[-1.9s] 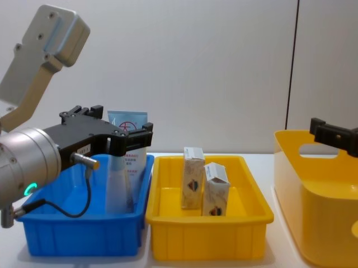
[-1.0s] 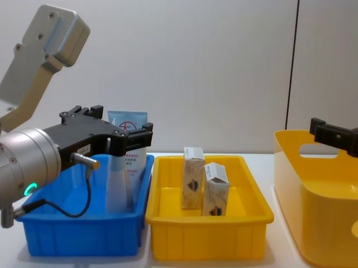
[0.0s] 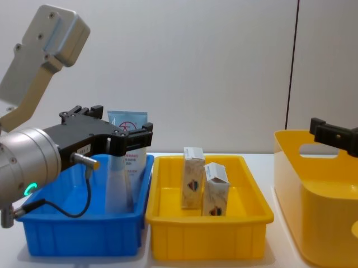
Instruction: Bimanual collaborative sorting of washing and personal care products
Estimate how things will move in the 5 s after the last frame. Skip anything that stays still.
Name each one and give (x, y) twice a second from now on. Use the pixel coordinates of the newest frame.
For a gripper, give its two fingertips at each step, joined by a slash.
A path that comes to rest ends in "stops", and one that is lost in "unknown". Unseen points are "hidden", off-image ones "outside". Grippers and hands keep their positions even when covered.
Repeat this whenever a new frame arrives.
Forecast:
right gripper: (313, 127)/(357, 121) (298, 123)/(346, 115) (271, 120)/(313, 116) (239, 125)/(273, 120) (215, 148)/(245, 142) (198, 171)/(229, 162) (191, 186)/(224, 175) (188, 192)/(222, 180) (190, 193)/(219, 183) (197, 191)/(212, 186) (197, 190)/(211, 186)

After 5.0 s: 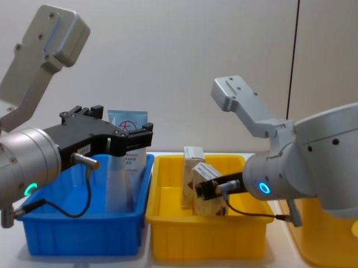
white soap box: (211, 193) (210, 192) (210, 190) (230, 141) (250, 91) (271, 41) (309, 64) (347, 86) (354, 96) (353, 137) (356, 201)
right gripper: (197, 190)/(211, 186) (197, 189)/(211, 185) (196, 188)/(210, 183) (217, 135)/(231, 132) (237, 82)/(252, 80) (258, 29)/(273, 29) (298, 52)/(312, 51) (338, 74)/(350, 73) (345, 84)/(357, 83) (341, 90)/(357, 88) (334, 93)/(357, 89)

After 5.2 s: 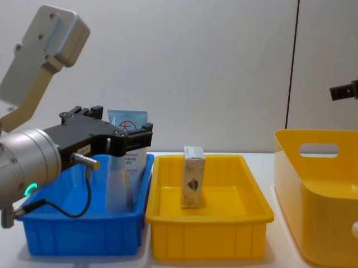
light blue and white facial cleanser tube: (118, 173) (118, 173) (118, 173) (119, 173) (122, 172) (125, 172) (129, 172) (129, 168) (131, 138) (132, 65) (145, 8)
left gripper: (98, 112)/(149, 133) (91, 133)/(143, 147) (95, 143)/(147, 154) (100, 153)/(151, 161) (106, 157)/(150, 163) (115, 158)/(145, 163) (122, 159)/(141, 162) (122, 154)/(141, 158) (124, 123)/(143, 127) (123, 52)/(143, 54) (135, 0)/(156, 0)
right gripper: (332, 94)/(357, 89) (332, 94)/(357, 89) (332, 94)/(357, 89) (332, 94)/(357, 89) (332, 94)/(357, 89) (332, 94)/(357, 89) (332, 94)/(357, 89) (332, 94)/(357, 89) (332, 94)/(357, 89) (329, 92)/(357, 87) (310, 85)/(351, 75)

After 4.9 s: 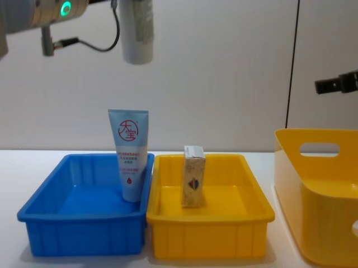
light blue and white facial cleanser tube: (136, 10) (177, 0) (201, 0) (206, 9) (211, 19) (216, 28) (223, 37) (226, 42) (226, 42) (226, 42) (230, 42)
left gripper: (127, 0)/(148, 0) (168, 0)/(189, 0) (194, 0)/(213, 0) (199, 2)/(218, 3) (205, 4)/(223, 5) (210, 7)/(228, 8) (217, 13)/(235, 15) (221, 18)/(239, 19) (221, 18)/(239, 20) (218, 17)/(245, 19) (211, 15)/(256, 19)
right gripper: (317, 87)/(357, 78) (283, 77)/(324, 64) (241, 79)/(276, 60) (231, 80)/(265, 58) (221, 81)/(253, 57) (210, 82)/(242, 55) (204, 77)/(235, 52) (201, 72)/(230, 52) (203, 68)/(225, 55) (205, 67)/(223, 56) (213, 65)/(231, 55)

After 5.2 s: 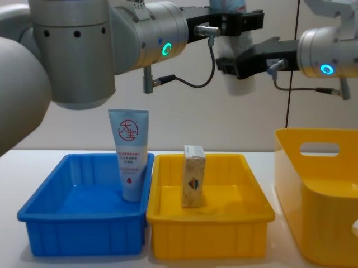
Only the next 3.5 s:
light blue and white facial cleanser tube: (233, 42) (284, 35) (340, 35) (357, 58) (357, 89) (348, 110) (341, 143) (333, 175)
right gripper: (219, 64)/(236, 55) (269, 57)/(288, 47) (325, 58)/(345, 50) (347, 79)/(357, 71) (350, 109)/(357, 100) (343, 129)/(357, 119) (338, 129)/(357, 118) (333, 129)/(357, 116)

